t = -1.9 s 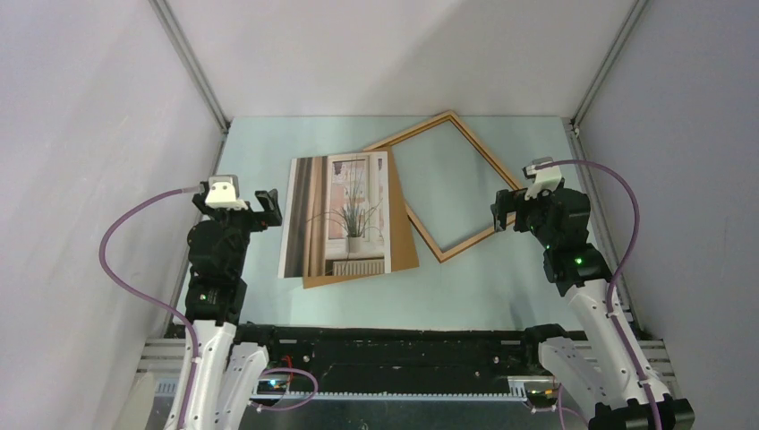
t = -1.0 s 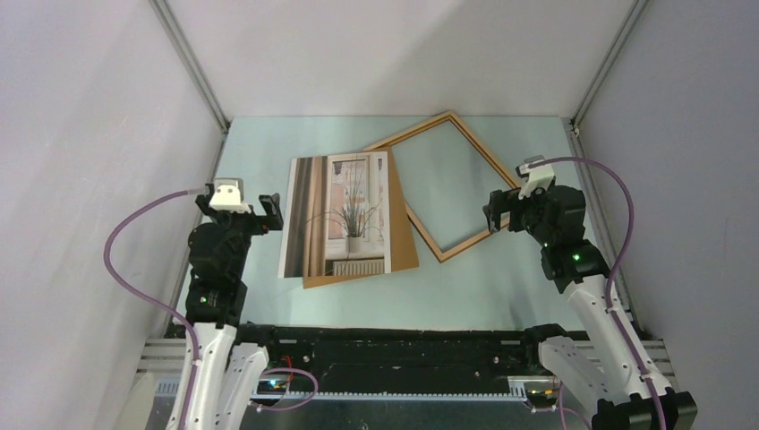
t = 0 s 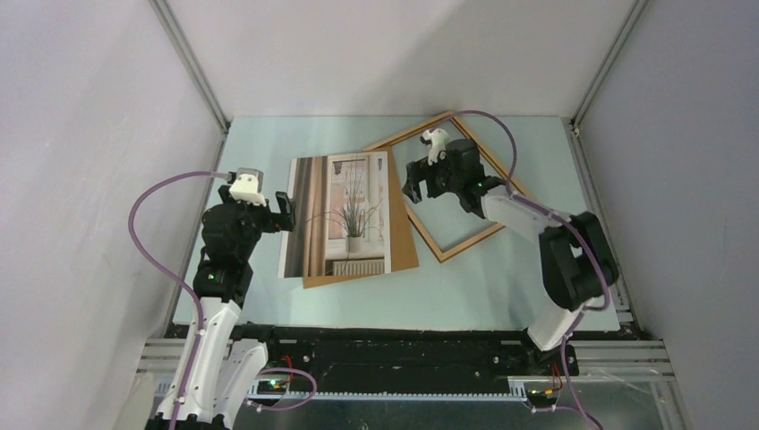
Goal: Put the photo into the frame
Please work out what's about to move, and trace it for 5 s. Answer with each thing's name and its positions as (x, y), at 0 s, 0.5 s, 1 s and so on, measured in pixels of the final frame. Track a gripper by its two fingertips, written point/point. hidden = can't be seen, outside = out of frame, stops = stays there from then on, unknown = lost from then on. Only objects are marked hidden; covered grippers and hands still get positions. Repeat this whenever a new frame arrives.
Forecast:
plant photo: (337, 215) (337, 215) (337, 215) (336, 215) (335, 215) (328, 220) stops
clear plastic sheet: (337, 215) (337, 215) (337, 215) (336, 215) (335, 215) (328, 220) stops
robot's right gripper: (404, 190)/(428, 178) (394, 170)/(411, 169) (389, 172)/(402, 175) (387, 176)/(394, 179) (389, 174)/(391, 176) (378, 180)/(379, 181) (373, 177)/(376, 178) (372, 177)/(384, 179) (396, 174)/(415, 171) (413, 218)/(430, 205) (416, 219)/(426, 213)

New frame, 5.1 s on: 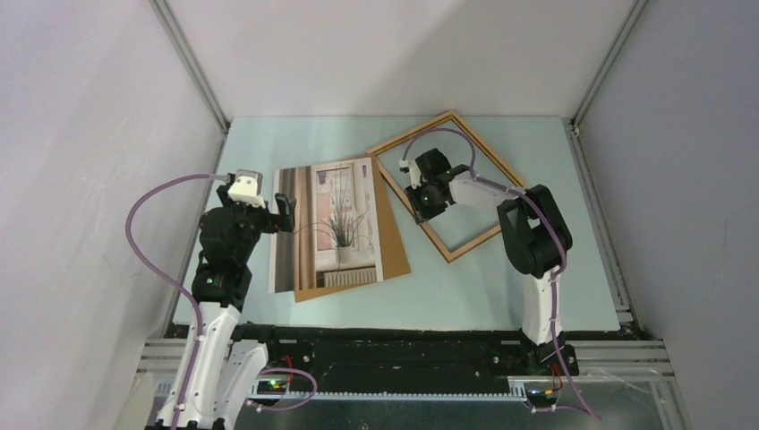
wooden picture frame: (453, 182) (477, 186) (499, 195) (489, 206) (476, 213) stops
robot's left gripper: (257, 193)/(293, 198) (257, 193)/(293, 198) (258, 194)/(294, 199) (258, 194)/(294, 199) (256, 195)/(292, 199) (249, 193)/(285, 195) (247, 216)/(280, 215) (236, 230)/(265, 221) (247, 234)/(272, 222) (251, 231)/(274, 218) (253, 229)/(275, 217)
robot's right gripper: (419, 222)/(426, 218) (443, 223)/(448, 222) (454, 220)/(460, 220) (438, 229)/(444, 230) (405, 235)/(424, 237) (393, 208)/(417, 207) (362, 204)/(384, 201) (345, 211)/(365, 207) (340, 212)/(359, 210) (338, 211)/(356, 211) (344, 206)/(358, 213)

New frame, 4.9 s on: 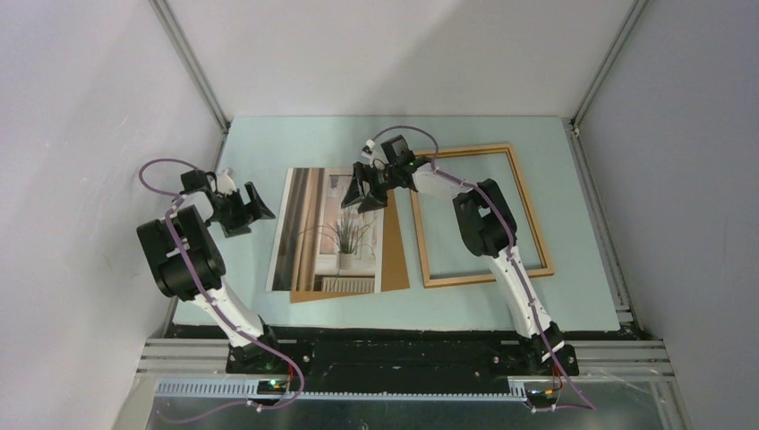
robot's left gripper: (253, 230)/(275, 217) (259, 228)/(280, 215) (260, 228)/(281, 215) (256, 231)/(279, 218) (256, 231)/(279, 218) (259, 230)/(282, 218) (263, 227)/(284, 215) (265, 218)/(285, 209) (270, 214)/(288, 206) (277, 209)/(291, 202) (283, 212)/(294, 204)
robot's right gripper: (342, 207)/(357, 212) (343, 208)/(353, 219) (351, 205)/(362, 215) (356, 197)/(371, 200) (352, 200)/(369, 203) (348, 201)/(363, 207) (352, 199)/(366, 207) (355, 198)/(369, 206) stops

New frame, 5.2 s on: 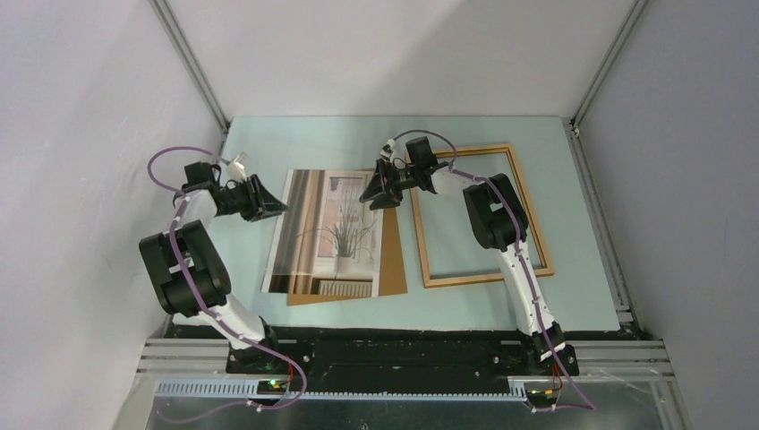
clear plastic sheet: (327, 232) (326, 227) (328, 217) (334, 208) (341, 200) (360, 190) (378, 180) (391, 171) (396, 165) (400, 159) (410, 165)
robot's left gripper: (283, 211)/(288, 208) (284, 203)/(284, 203) (283, 184)/(283, 184) (299, 178)/(299, 178) (299, 166)/(299, 166) (313, 164)/(313, 164) (335, 159)/(335, 159) (355, 155)/(355, 155) stops
robot's right gripper: (360, 202)/(370, 209) (366, 197)/(379, 205) (397, 179)/(413, 179) (431, 198)/(450, 197) (433, 205)/(453, 205) (444, 196)/(465, 195) (448, 184)/(459, 191) (438, 171)/(442, 174) (435, 167)/(434, 169) (444, 165)/(443, 166) (445, 167)/(445, 167)

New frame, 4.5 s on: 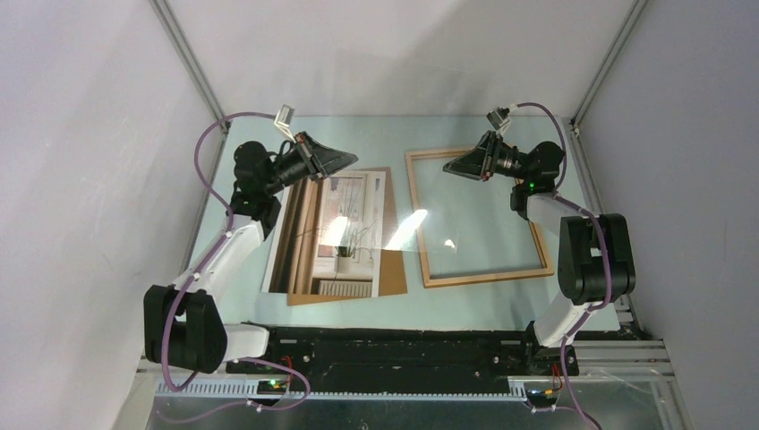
wooden picture frame: (477, 214) (477, 214) (477, 214) (477, 214) (477, 214) (477, 214) (476, 215) (473, 218) (470, 221) (467, 224) (465, 227)
clear plastic sheet: (400, 159) (410, 165) (423, 175) (446, 196) (464, 212) (470, 217) (471, 218) (471, 219) (468, 216) (465, 213) (462, 210)
robot's left gripper: (357, 157)/(357, 157) (357, 159)/(357, 159) (349, 170)/(364, 165) (352, 167)/(375, 166) (394, 193)/(417, 193) (406, 203)/(421, 204) (412, 208)/(423, 209) (414, 212)/(419, 213) (406, 215)/(411, 216) (403, 216)/(408, 217) (387, 214)/(412, 219)
robot's right gripper: (444, 165)/(443, 166) (445, 167)/(445, 167) (472, 169)/(472, 169) (503, 196)/(503, 196) (520, 231)/(520, 231) (523, 238)/(523, 238) (523, 239)/(523, 239) (523, 240)/(523, 240) (518, 231)/(518, 231) (516, 214)/(516, 214) (510, 204)/(510, 204)

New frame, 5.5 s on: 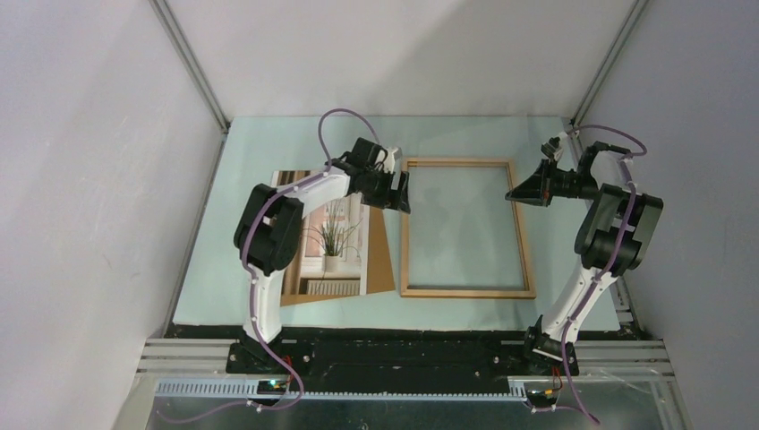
clear plastic sheet: (459, 208) (456, 212) (453, 218) (457, 222) stops
robot's left gripper: (386, 207)/(409, 211) (386, 199)/(409, 203) (387, 195)/(410, 198) (387, 193)/(410, 194) (387, 191)/(411, 192) (387, 191)/(411, 192) (387, 191)/(411, 193) (393, 207)/(417, 207) (400, 210)/(424, 210) stops
robot's right gripper: (505, 196)/(505, 196) (491, 206)/(491, 206) (493, 213)/(493, 213) (496, 219)/(496, 219) (496, 223)/(496, 223) (498, 222)/(498, 222) (498, 222)/(498, 222) (495, 219)/(495, 219) (494, 216)/(494, 216) (493, 213)/(493, 213) (493, 209)/(493, 209)

